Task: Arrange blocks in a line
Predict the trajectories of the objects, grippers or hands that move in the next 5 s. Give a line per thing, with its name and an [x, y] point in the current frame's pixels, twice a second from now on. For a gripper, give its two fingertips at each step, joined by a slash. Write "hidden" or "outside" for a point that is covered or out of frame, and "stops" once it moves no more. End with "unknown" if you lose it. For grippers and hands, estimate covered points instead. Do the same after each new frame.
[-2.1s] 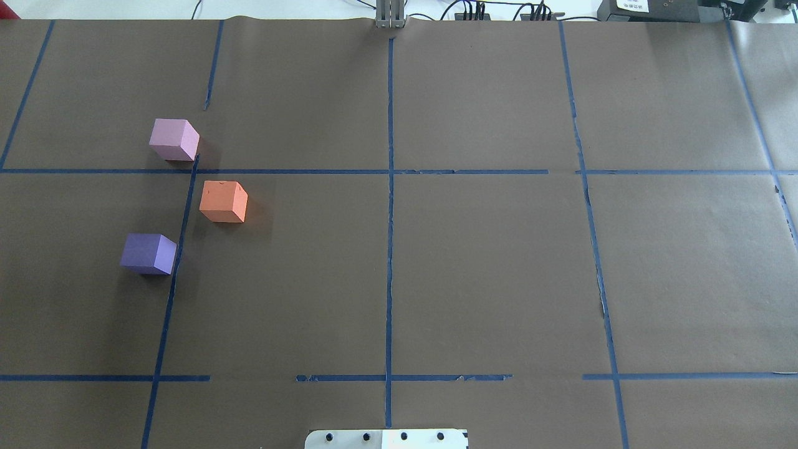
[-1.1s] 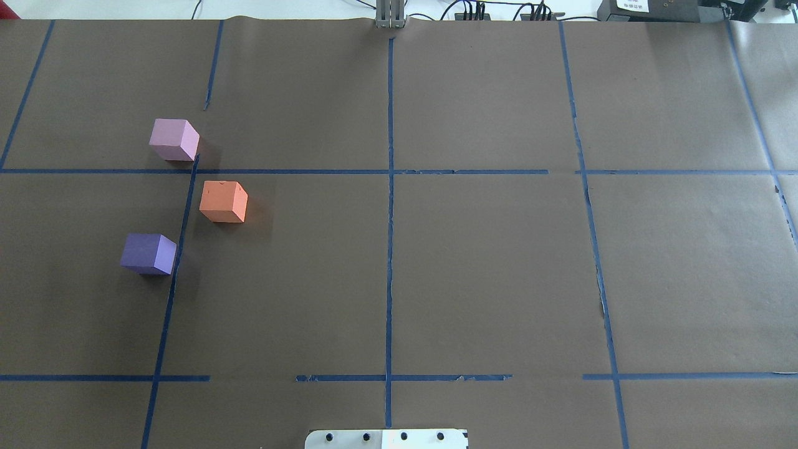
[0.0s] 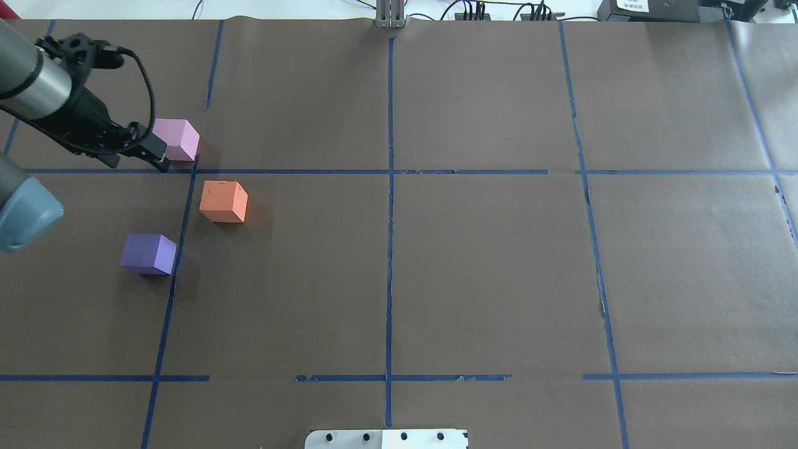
orange block: [223, 202] [223, 202] [223, 202] [223, 202] [223, 202] [223, 202] [223, 200] [224, 193] [188, 153] [135, 134] [109, 145]
black robot gripper: [167, 167]/[116, 165] [217, 192]/[169, 187] [230, 202]/[185, 194] [235, 204]/[190, 198] [241, 205]/[194, 202] [249, 208]/[200, 205] [248, 207]/[202, 203] [239, 200]/[203, 196] [203, 162]/[164, 156] [148, 145]/[106, 137] [122, 157]/[79, 148]

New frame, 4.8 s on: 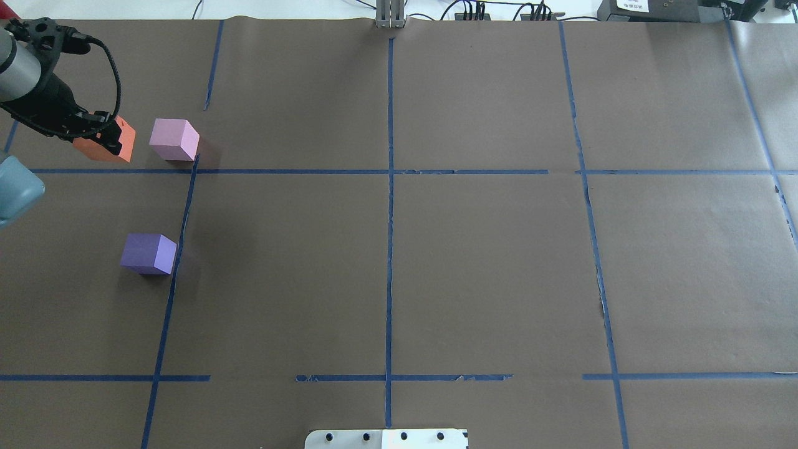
orange block: [106, 138] [114, 155] [138, 177] [160, 192] stops
black robot gripper: [118, 151]/[75, 141] [127, 167]/[86, 160] [151, 188]/[113, 183] [172, 203]/[136, 197] [175, 206]/[140, 200] [180, 205]/[136, 201] [180, 199]/[133, 195] [120, 149]/[70, 141] [44, 121]/[0, 114] outside outside

